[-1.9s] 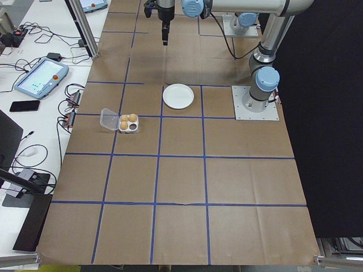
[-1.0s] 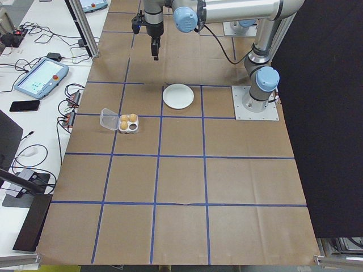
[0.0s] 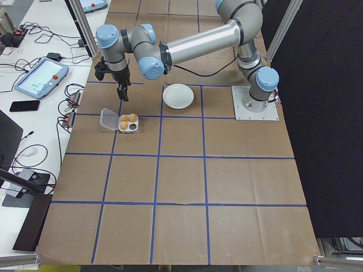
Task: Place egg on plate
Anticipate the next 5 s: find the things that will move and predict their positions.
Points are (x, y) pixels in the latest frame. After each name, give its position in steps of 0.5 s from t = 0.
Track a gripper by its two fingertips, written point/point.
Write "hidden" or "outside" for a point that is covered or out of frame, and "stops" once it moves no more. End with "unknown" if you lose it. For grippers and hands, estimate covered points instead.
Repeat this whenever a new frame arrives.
brown egg: (133, 118) (133, 118) (133, 118) (133, 118) (133, 118) (133, 115) (134, 111) (143, 104) (163, 94) (174, 92) (176, 97)
robot's left gripper: (127, 100)/(129, 86) (126, 113)/(128, 99) (130, 120)/(131, 107) (133, 123)/(134, 112) (133, 122)/(134, 114) (132, 120)/(133, 117) (132, 116)/(132, 114) (141, 103)/(141, 101) (165, 89)/(165, 87) (175, 96)/(174, 85) (174, 95)/(173, 83)

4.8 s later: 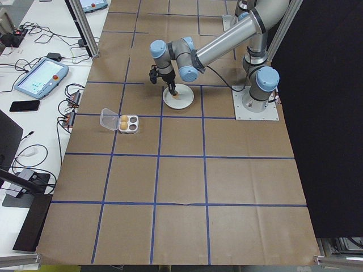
brown egg: (175, 95) (178, 100) (180, 104) stops
robot's left gripper: (175, 96)/(174, 85) (171, 90)/(170, 78) (159, 86)/(158, 74) (141, 96)/(142, 83) (133, 108)/(142, 97) (123, 108)/(139, 101) (118, 114)/(135, 109) (116, 123)/(133, 119) (118, 126)/(132, 122) (119, 126)/(130, 124) (122, 126)/(127, 125)

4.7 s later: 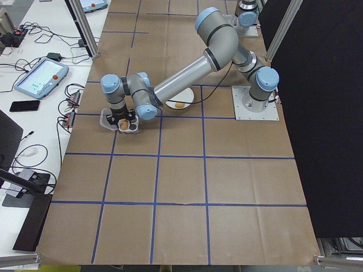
brown egg: (124, 125) (125, 122) (126, 119) (143, 108) (163, 96) (177, 88) (179, 91) (176, 89) (173, 88) hidden hidden
robot's left gripper: (120, 126)/(129, 124) (122, 126)/(126, 125) (123, 121)/(128, 120) (139, 108)/(143, 106) (163, 92)/(165, 89) (179, 90)/(180, 87) (178, 97)/(181, 85) (175, 94)/(177, 83) (168, 88)/(168, 76) (151, 94)/(150, 82) (126, 115)/(126, 101)

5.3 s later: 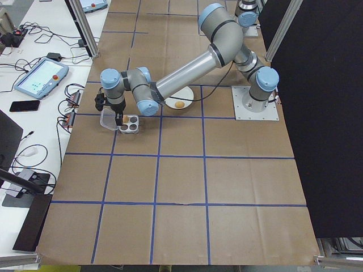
brown egg: (124, 118) (124, 118) (124, 118) (124, 119) (125, 116) (128, 108) (152, 90) (170, 88) (175, 92) (171, 96) (169, 98)
robot's left gripper: (121, 124)/(122, 110) (126, 125)/(127, 113) (126, 125)/(126, 114) (126, 123)/(126, 117) (125, 120)/(126, 118) (130, 110)/(130, 107) (149, 91)/(149, 88) (173, 89)/(173, 87) (179, 97)/(177, 87) (177, 98)/(175, 87) (178, 87)/(176, 76)

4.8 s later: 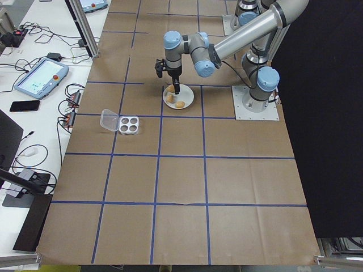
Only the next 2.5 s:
robot's left gripper: (177, 93)/(175, 82) (179, 77)/(176, 65) (175, 59)/(173, 48) (172, 49)/(170, 38) (173, 46)/(172, 35) (174, 46)/(173, 35)

